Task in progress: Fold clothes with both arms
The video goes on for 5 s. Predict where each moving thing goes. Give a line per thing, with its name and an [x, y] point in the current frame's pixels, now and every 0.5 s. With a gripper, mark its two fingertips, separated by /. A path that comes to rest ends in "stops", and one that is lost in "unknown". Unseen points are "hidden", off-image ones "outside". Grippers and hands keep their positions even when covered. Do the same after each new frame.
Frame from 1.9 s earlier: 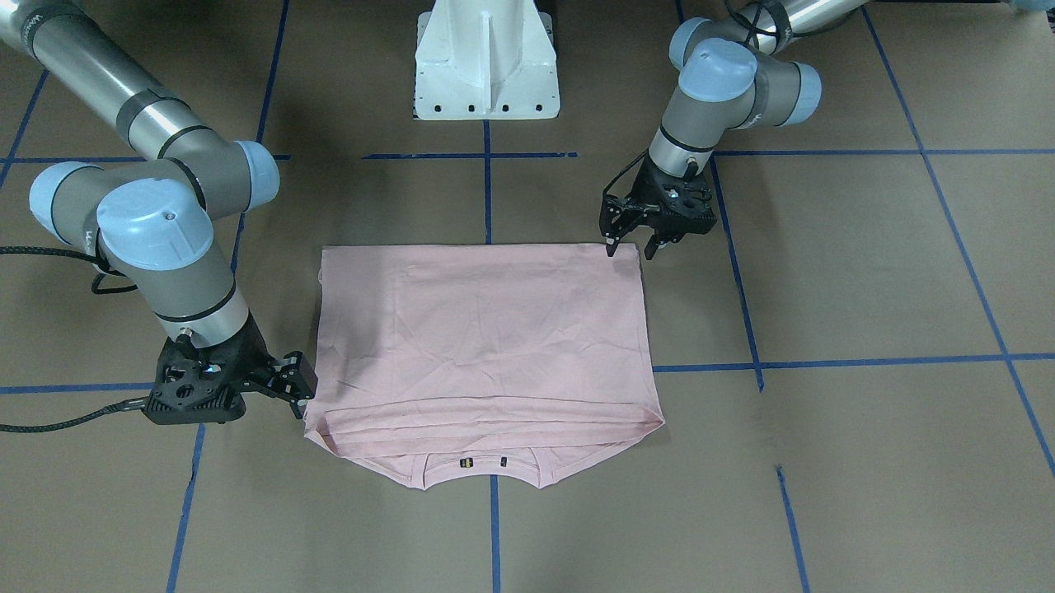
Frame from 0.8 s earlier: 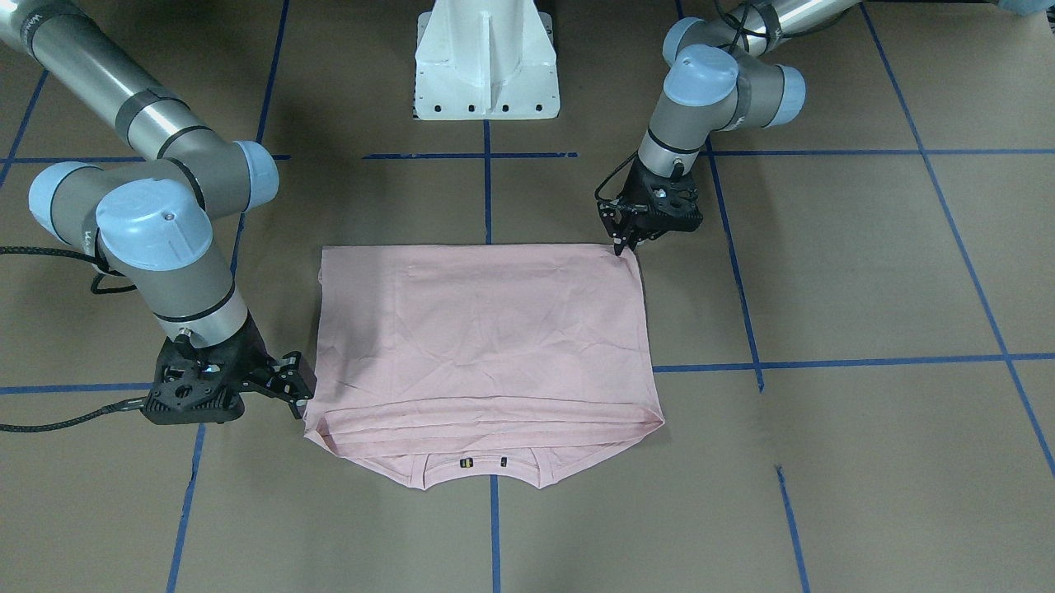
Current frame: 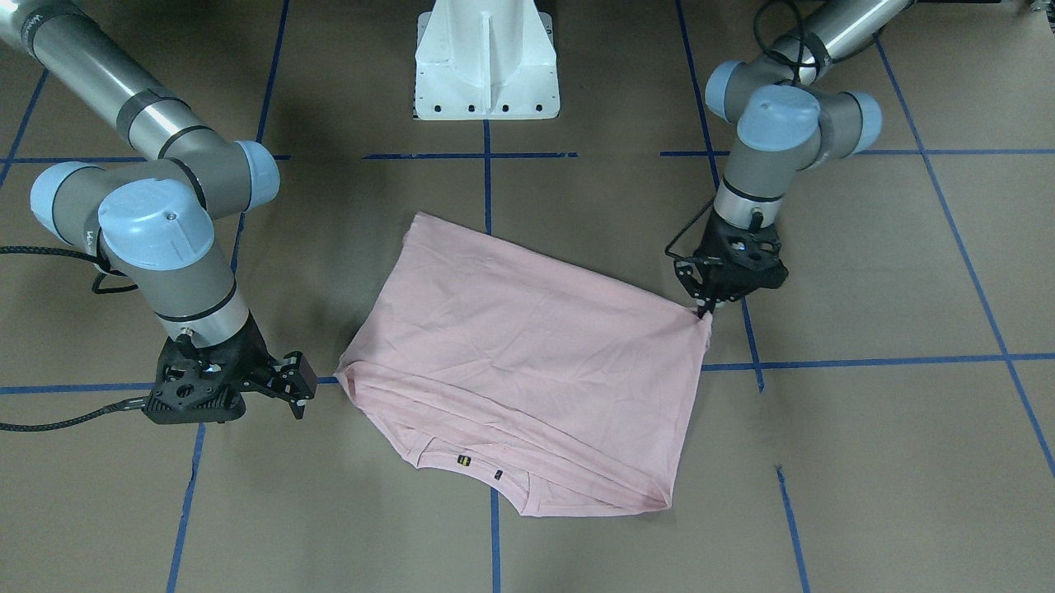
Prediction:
pink t-shirt: [532, 376] [604, 411] [639, 426] [654, 430] [663, 432] [663, 432] [662, 431] [661, 431] [660, 430] [643, 424] [607, 406]
robot's left gripper: [696, 316]/[695, 316] [796, 437]/[794, 437] [850, 532]/[847, 532] [889, 518]/[830, 508] [900, 502]/[824, 486] [900, 502]/[824, 485] [894, 500]/[819, 484] stops
robot's right gripper: [300, 415]/[229, 419] [303, 414]/[233, 419] [323, 407]/[254, 411] [409, 392]/[352, 388] [514, 387]/[464, 379] [539, 375]/[500, 367] [529, 370]/[501, 364] [526, 367]/[498, 362] [522, 363]/[505, 360] [510, 357]/[509, 357] [464, 330]/[462, 330]

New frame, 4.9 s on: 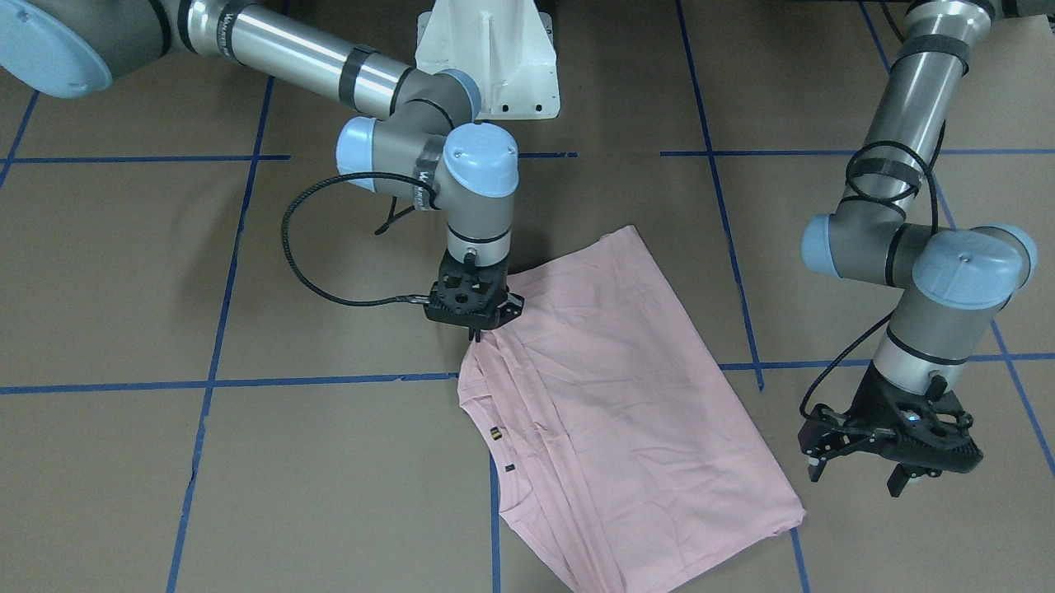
pink t-shirt: [620, 415] [554, 368] [522, 340] [509, 323] stops
robot's left gripper: [891, 498]/[815, 483] [886, 498]/[810, 482] [863, 481]/[789, 464] [723, 343]/[663, 326] [627, 213]/[577, 204] [602, 186]/[564, 185] [601, 179]/[565, 178] [599, 178]/[567, 178] [601, 179]/[568, 179] [598, 179]/[572, 179] [583, 177]/[581, 177]
robot's right gripper: [479, 338]/[477, 338] [428, 263]/[427, 263] [427, 213]/[426, 213] [425, 205]/[423, 205] stops

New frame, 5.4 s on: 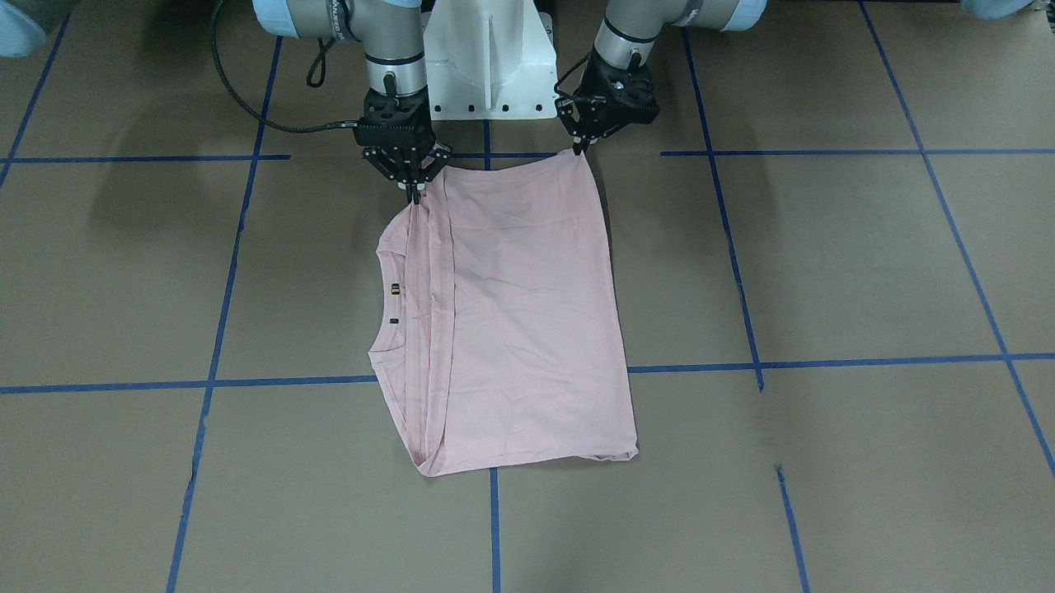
pink t-shirt: [506, 316] [505, 285] [505, 254] [507, 270] [510, 295] [513, 311] stops
robot's left gripper: [576, 154]/[575, 154] [575, 79]/[574, 78] [572, 85]/[571, 84] [587, 152]/[586, 151] [610, 226]/[609, 226] [652, 354]/[641, 354] [710, 393]/[645, 383] [724, 368]/[658, 353] [829, 325]/[760, 300] [992, 300]/[917, 270] outside/[1004, 279]
robot's right gripper: [416, 203]/[414, 203] [397, 163]/[395, 163] [406, 157]/[404, 157] [414, 204]/[412, 204] [421, 254]/[418, 254] [433, 361]/[421, 359] [435, 402]/[372, 400] [401, 402]/[331, 403] [217, 404]/[138, 419] [1, 383]/outside outside

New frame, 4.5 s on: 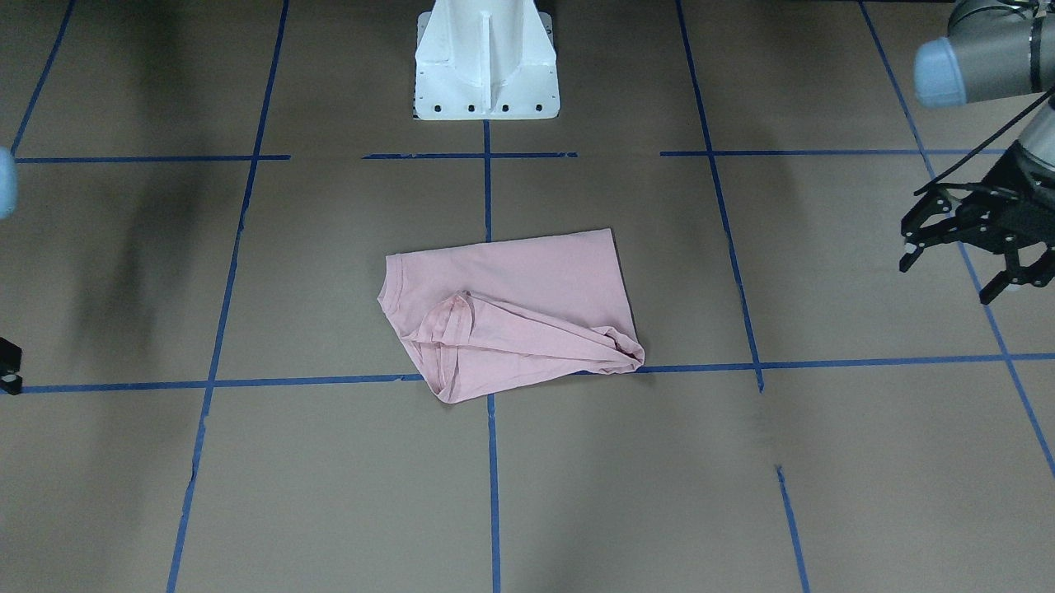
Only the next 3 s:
robot's left gripper: [991, 300]/[916, 270] outside/[1002, 279] outside outside outside outside outside
robot's right gripper: [3, 384]/outside outside outside outside stops

